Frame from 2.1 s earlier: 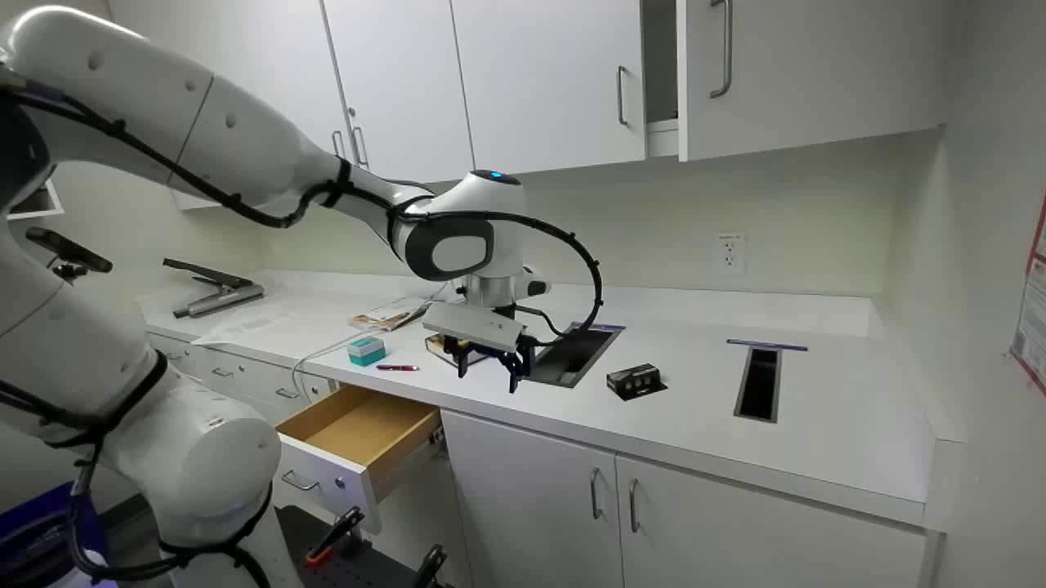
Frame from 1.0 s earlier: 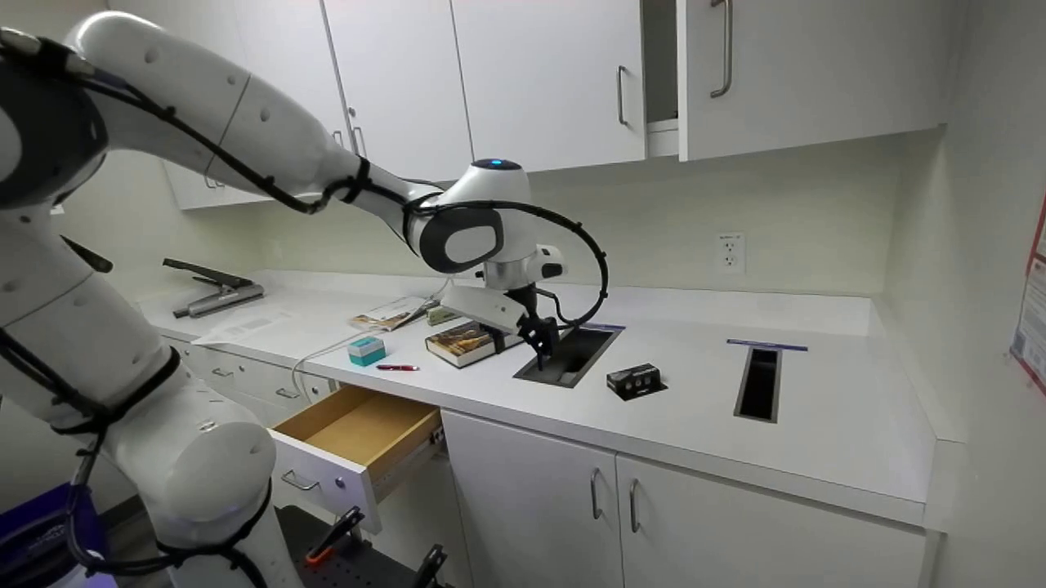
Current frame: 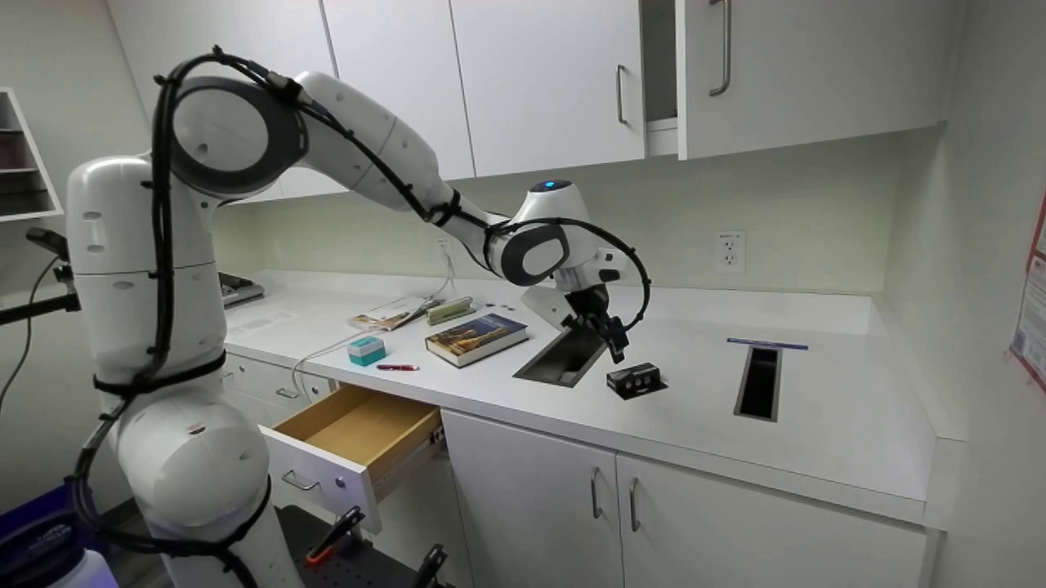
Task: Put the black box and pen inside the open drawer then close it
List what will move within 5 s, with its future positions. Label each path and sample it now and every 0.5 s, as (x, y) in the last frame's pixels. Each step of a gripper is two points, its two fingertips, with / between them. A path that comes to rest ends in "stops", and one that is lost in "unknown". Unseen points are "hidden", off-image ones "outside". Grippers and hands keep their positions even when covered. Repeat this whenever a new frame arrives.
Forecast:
black box: (634, 382) (634, 382) (634, 382) (634, 382) (634, 382) (632, 380) (631, 377) (609, 354) (551, 330) (520, 326) (509, 322)
gripper: (619, 360)/(592, 342) (625, 354)/(603, 336) (637, 359)/(618, 342) (641, 373)/(622, 356) (643, 379)/(627, 365) (643, 378)/(634, 371) (641, 374)/(632, 367) (620, 353)/(608, 348) (562, 325)/(548, 325) (527, 318)/(512, 319) (520, 318)/(505, 319)

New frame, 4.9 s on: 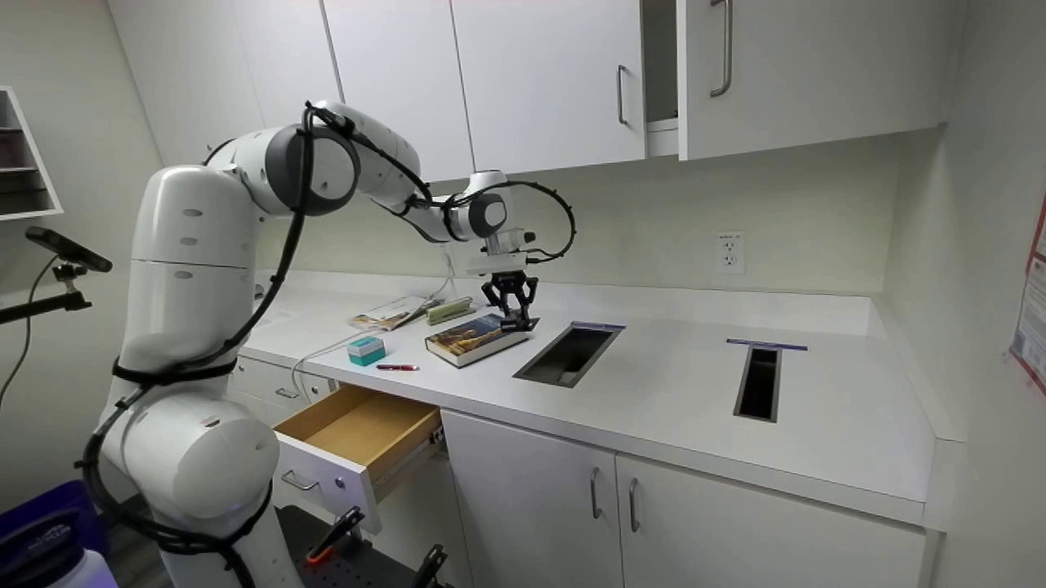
black box: (518, 325) (448, 307) (376, 307) (369, 311) (340, 328) (320, 379) (345, 408) (346, 430) (343, 442) stops
gripper: (525, 319)/(510, 320) (449, 300)/(435, 303) (377, 301)/(363, 305) (370, 305)/(356, 309) (341, 326)/(326, 330) (320, 373)/(305, 379) (347, 400)/(332, 406) (348, 421)/(333, 427) (341, 432)/(326, 438) (344, 411)/(313, 425) (326, 387)/(290, 400)

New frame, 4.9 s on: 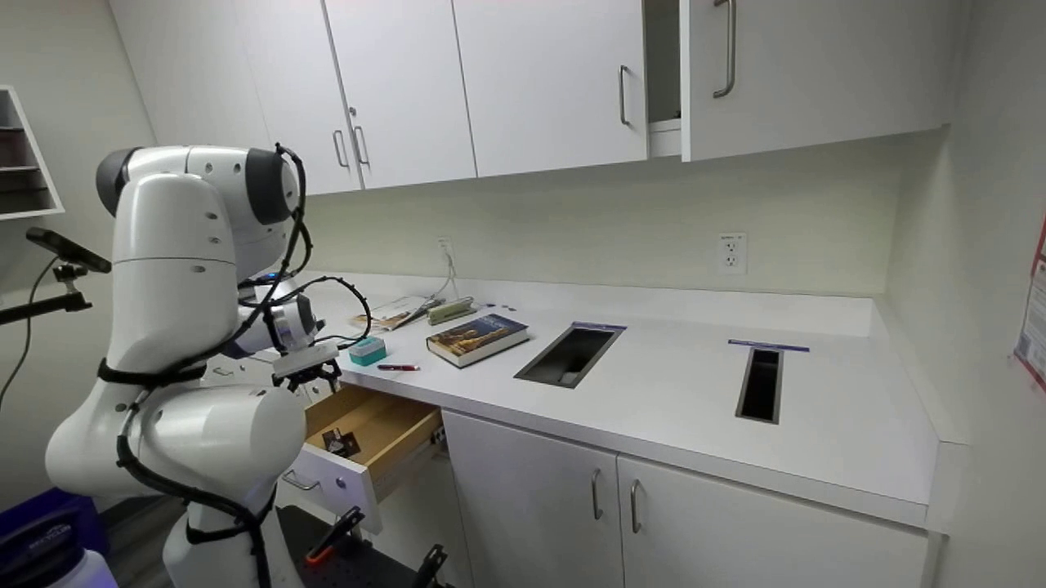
gripper: (332, 391)/(297, 406) (327, 386)/(288, 397) (337, 379)/(299, 390) (385, 356)/(357, 376) (400, 339)/(379, 358) (400, 349)/(384, 365) (401, 351)/(385, 367) (403, 347)/(389, 365) (407, 352)/(393, 369) (411, 359)/(400, 372) (409, 363)/(407, 366)

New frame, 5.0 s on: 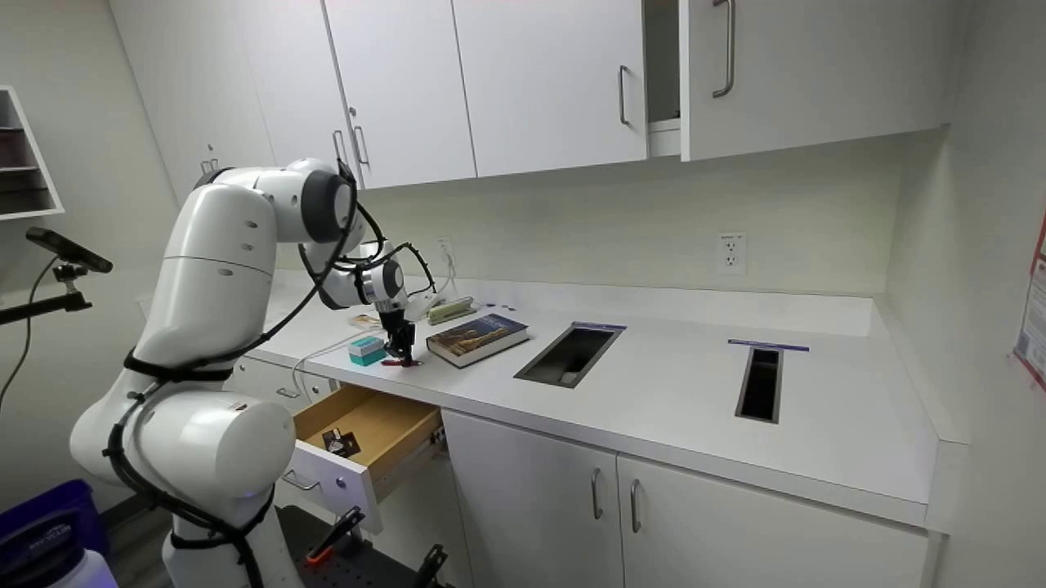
red pen: (402, 363) (382, 361) (372, 386) (363, 413) (366, 425) (373, 433) (379, 441) stops
gripper: (409, 363)/(407, 366) (392, 363)/(390, 365) (353, 379)/(349, 381) (358, 414)/(353, 416) (379, 436)/(374, 439) (382, 432)/(368, 440) (374, 393)/(348, 414) (341, 375)/(322, 395) (325, 379)/(310, 396) (299, 393)/(289, 408) (242, 417)/(242, 427)

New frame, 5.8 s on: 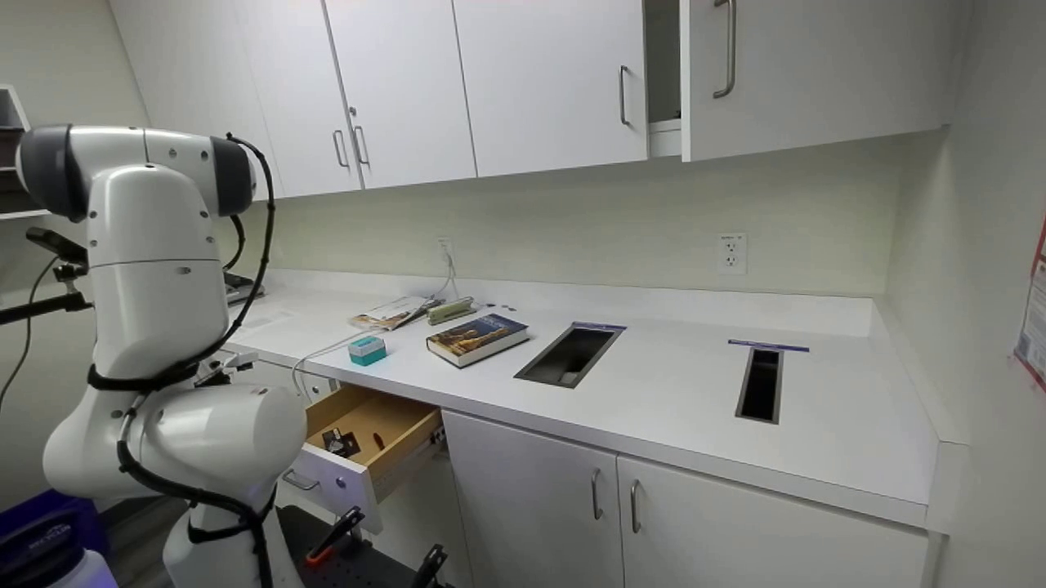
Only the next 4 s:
black box: (342, 444) (342, 444) (342, 444) (346, 441) (359, 432) (379, 418) (390, 411) stops
red pen: (379, 441) (379, 441) (380, 440) (383, 438) (395, 429) (413, 416) (423, 410) stops
wooden drawer with white front: (350, 448) (350, 448) (350, 447) (354, 444) (366, 436) (384, 424) (394, 418) stops
gripper: (246, 441)/(255, 444) (256, 448)/(272, 445) (271, 452)/(277, 453) (288, 457)/(289, 457) (314, 448)/(315, 448) (351, 432)/(352, 432) (366, 425)/(367, 425) (302, 434)/(302, 434) (259, 433)/(259, 433)

